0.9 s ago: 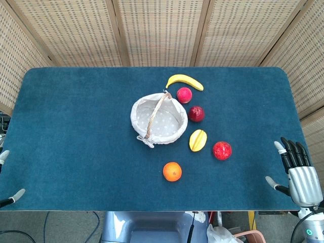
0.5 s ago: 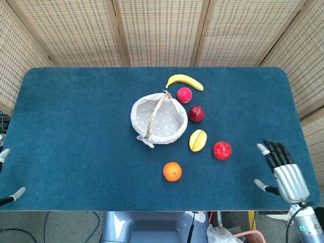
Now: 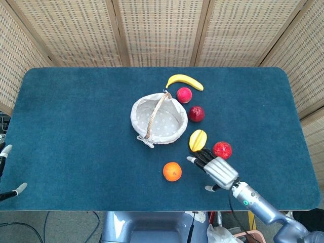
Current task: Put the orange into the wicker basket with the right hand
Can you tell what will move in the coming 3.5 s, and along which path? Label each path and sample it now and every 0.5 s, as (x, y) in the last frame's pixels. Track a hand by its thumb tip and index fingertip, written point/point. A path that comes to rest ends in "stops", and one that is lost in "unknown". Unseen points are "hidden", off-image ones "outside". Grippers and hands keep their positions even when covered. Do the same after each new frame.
orange: (172, 172) (172, 172) (172, 168) (169, 145) (168, 123) (156, 119) (147, 118) (144, 120)
left robot hand: (26, 184)/(11, 146) (26, 181)/(12, 143) (26, 181)/(11, 143) (26, 180)/(10, 142) stops
right robot hand: (206, 188)/(188, 158) (178, 187)/(157, 161) (173, 179)/(160, 164) (170, 156)/(159, 138) (173, 136)/(161, 112) (168, 137)/(155, 110) (176, 143)/(164, 114) (193, 152)/(183, 121)

